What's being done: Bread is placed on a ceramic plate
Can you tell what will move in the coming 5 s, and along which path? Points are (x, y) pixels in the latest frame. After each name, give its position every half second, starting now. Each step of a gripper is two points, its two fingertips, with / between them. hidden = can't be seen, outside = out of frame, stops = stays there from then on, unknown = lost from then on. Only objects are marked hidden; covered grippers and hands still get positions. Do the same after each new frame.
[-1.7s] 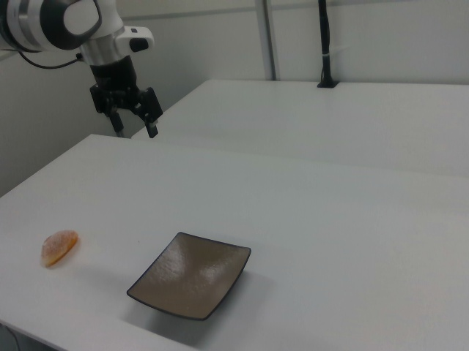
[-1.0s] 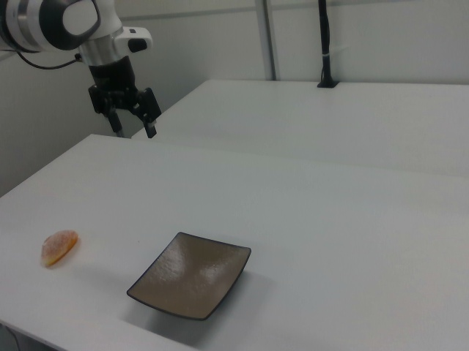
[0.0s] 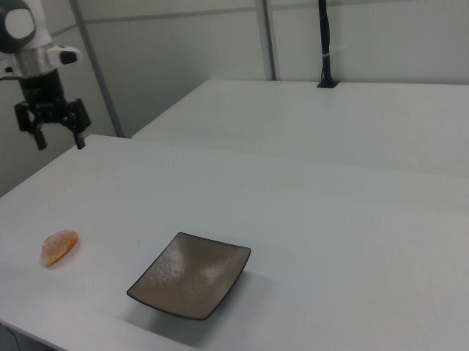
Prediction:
oval bread roll: (59, 247) (59, 247) (59, 247) (59, 247) (59, 247) (59, 247) (59, 244) (58, 241) (58, 223) (68, 205) (80, 186)
gripper: (80, 149)/(45, 149) (58, 174)/(21, 172) (62, 196)/(27, 192) (63, 212)/(32, 206) (65, 228)/(39, 220) (73, 243)/(49, 237) (67, 251)/(43, 247) (62, 251)/(49, 248) (62, 234)/(49, 232) (58, 194)/(45, 191) (53, 170)/(41, 166)

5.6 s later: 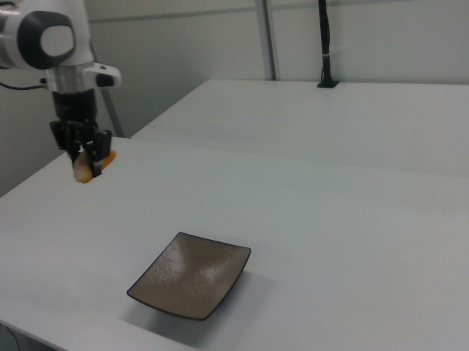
oval bread roll: (93, 165) (126, 196) (159, 228) (176, 251) (178, 265) (181, 279) (183, 280) stops
gripper: (96, 175)/(80, 170) (147, 196)/(130, 185) (167, 242)/(150, 229) (188, 271)/(172, 259) (193, 284)/(175, 269) (191, 285)/(166, 267) (191, 270)/(163, 251) (179, 203)/(155, 186) (160, 148)/(140, 130) (155, 130)/(131, 116) (179, 129)/(148, 122)

